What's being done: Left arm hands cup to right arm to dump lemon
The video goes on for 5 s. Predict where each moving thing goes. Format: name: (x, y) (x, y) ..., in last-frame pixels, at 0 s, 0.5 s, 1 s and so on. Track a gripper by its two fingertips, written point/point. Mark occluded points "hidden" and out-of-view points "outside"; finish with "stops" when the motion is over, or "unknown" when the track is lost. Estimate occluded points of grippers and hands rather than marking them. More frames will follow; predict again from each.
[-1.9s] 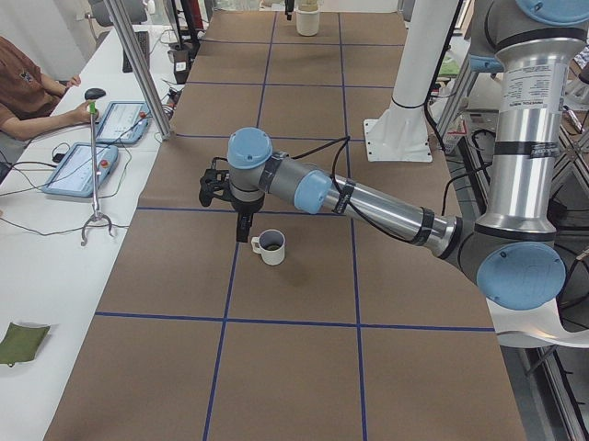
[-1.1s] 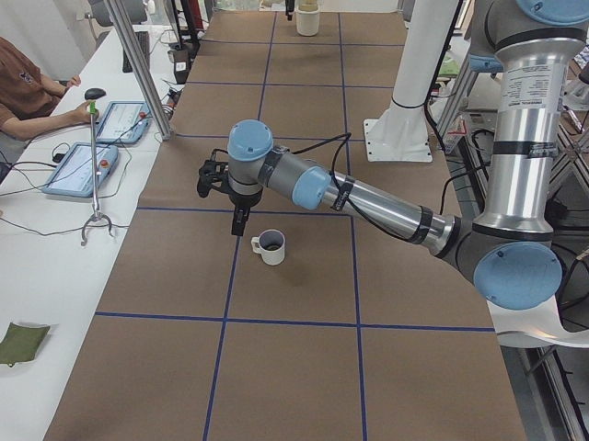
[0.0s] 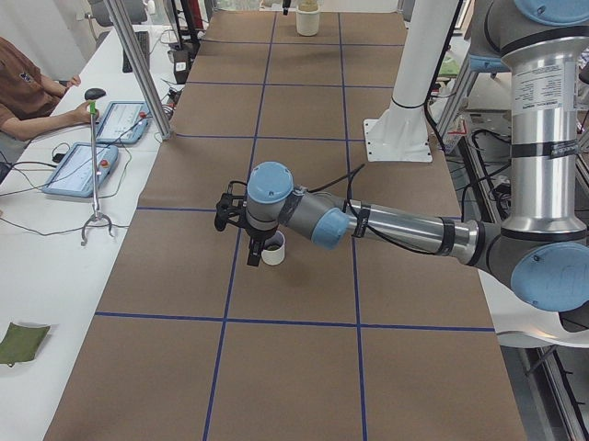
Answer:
white mug: (271, 247) (271, 247) (271, 247) (271, 247) (271, 247) (271, 247) (264, 216) (255, 172) (251, 126) (247, 103) (248, 97)
robot's left gripper: (255, 262)/(262, 232) (269, 258)/(273, 231) (276, 262)/(279, 237) (278, 263)/(279, 239) (274, 266)/(276, 242) (275, 265)/(276, 249) (274, 235)/(274, 234) (258, 170)/(257, 169) (260, 123)/(259, 123) (252, 105)/(252, 104) (253, 98)/(253, 98)
robot's right gripper: (286, 17)/(285, 11) (286, 18)/(285, 11) (286, 19)/(286, 12) (286, 19)/(285, 13) (286, 20)/(286, 14) (286, 22)/(285, 15) (286, 23)/(285, 16) (284, 31)/(282, 25) (280, 54)/(277, 48) (281, 75)/(278, 71) (291, 98)/(287, 91)

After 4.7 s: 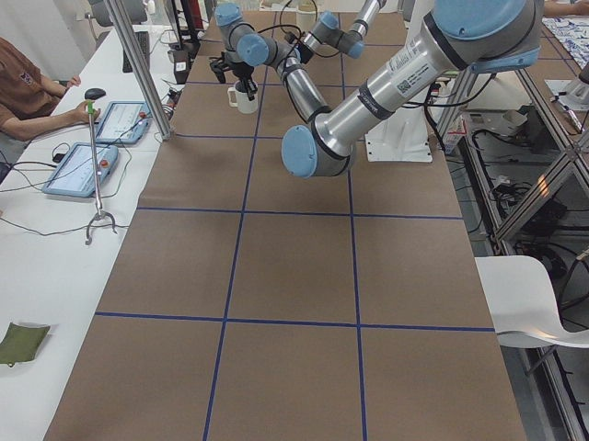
white mug: (245, 98) (250, 96) (259, 93) (267, 92) (271, 93) (274, 94) (278, 94) (279, 94) (280, 94) (281, 94) hidden
robot's left gripper: (252, 101)/(252, 100) (257, 97)/(257, 96) (269, 93)/(268, 92) (275, 95)/(274, 94) (279, 95)/(278, 94) (282, 95)/(281, 94) (286, 95)/(285, 95) (288, 94)/(287, 94) (288, 94)/(288, 94) (285, 88)/(277, 79) (276, 83)/(264, 69)
robot's right gripper: (284, 85)/(280, 80) (292, 102)/(287, 93) (286, 105)/(282, 93) (283, 102)/(280, 90) (282, 102)/(279, 91) (282, 103)/(279, 91) (282, 103)/(279, 91) (282, 103)/(279, 91) (282, 103)/(279, 92) (281, 102)/(279, 91) (276, 82)/(274, 73)

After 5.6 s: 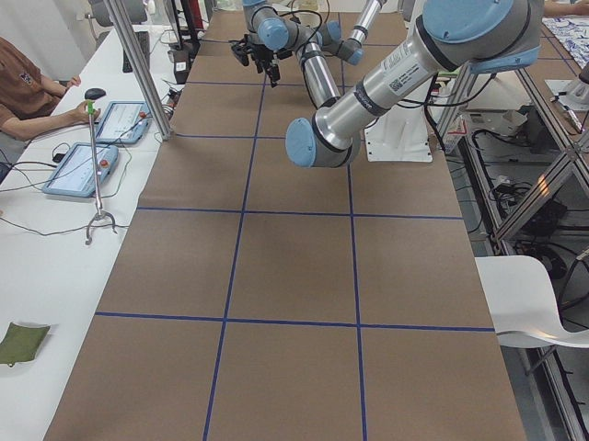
robot's left gripper: (273, 90)/(261, 78) (271, 93)/(260, 80) (270, 93)/(258, 80) (269, 94)/(258, 81) (269, 92)/(258, 80) (266, 88)/(255, 75) (264, 87)/(253, 73) (264, 87)/(253, 73) (264, 86)/(253, 72) (259, 89)/(249, 75) (246, 99)/(238, 85)
robot's right gripper: (268, 45)/(267, 39) (281, 11)/(281, 11) outside/(292, 4) outside/(300, 7) outside/(307, 6) outside/(311, 3) outside/(308, 0) outside outside outside/(276, 4) (238, 9)/(244, 19)

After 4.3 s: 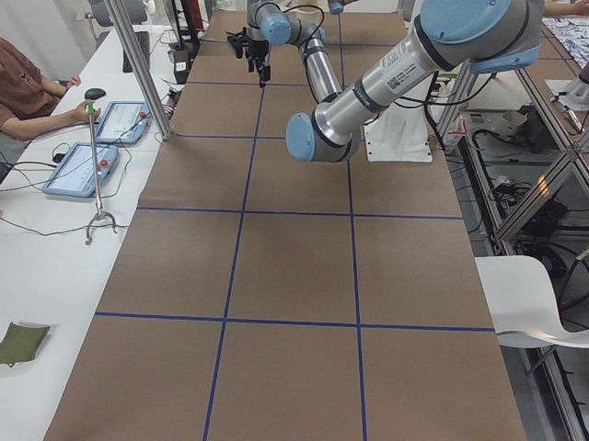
white mug: hidden hidden (232, 63) (240, 75) (252, 92) (258, 97) (263, 99) stops
robot's left gripper: (262, 88)/(252, 74) (251, 95)/(242, 81) (241, 101)/(235, 87) (248, 98)/(243, 85) (264, 95)/(260, 81) (271, 96)/(266, 83) (269, 99)/(265, 88) (268, 101)/(264, 92) (270, 102)/(267, 94) stops
robot's right gripper: outside outside/(256, 13) (231, 38)/(235, 42) (242, 86)/(244, 82) (255, 104)/(257, 95) (261, 110)/(263, 99) stops

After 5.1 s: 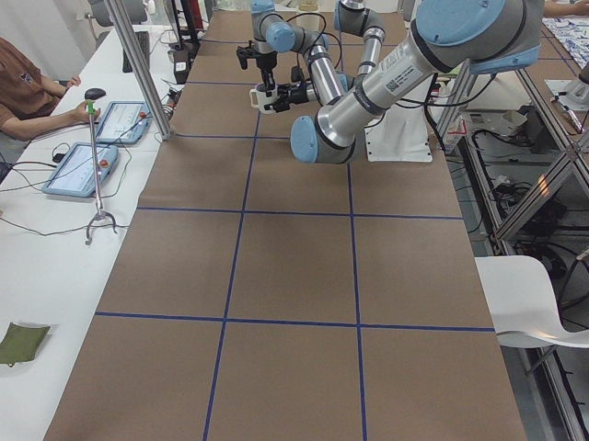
white mug: (265, 98) (263, 99) (262, 99) (270, 147) (281, 203) (282, 219) (283, 234) (283, 249) (283, 252) stops
robot's left gripper: (269, 97)/(269, 96) (265, 90)/(265, 89) (264, 102)/(264, 101) (273, 154)/(273, 153) (280, 208)/(280, 207) (285, 234)/(285, 233) (284, 246)/(284, 245) (279, 255)/(280, 251) (259, 259)/(264, 234) (240, 288)/(251, 259) (233, 288)/(243, 259)
robot's right gripper: (266, 111)/(268, 98) (272, 115)/(273, 102) (269, 111)/(270, 99) (259, 86)/(258, 75) (260, 50)/(258, 42) (277, 28)/(273, 21) (288, 27)/(285, 20) (290, 28)/(286, 20) (290, 23)/(287, 17) (290, 17)/(288, 11) (289, 14)/(288, 7)

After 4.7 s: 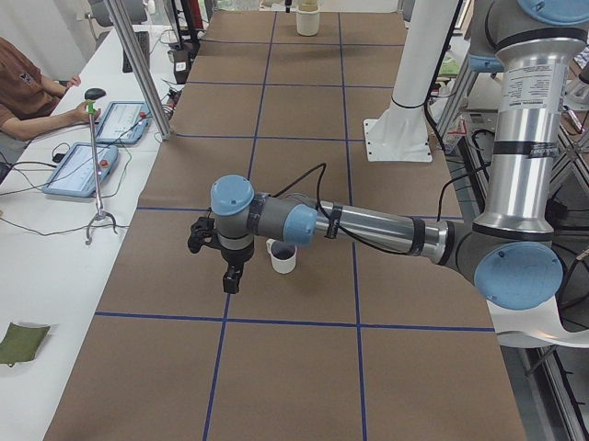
robot's left gripper: (235, 290)/(245, 261) (235, 288)/(244, 258) (236, 289)/(244, 259) (236, 287)/(244, 258) (237, 287)/(245, 257) (236, 285)/(245, 255) (234, 283)/(243, 254) stops

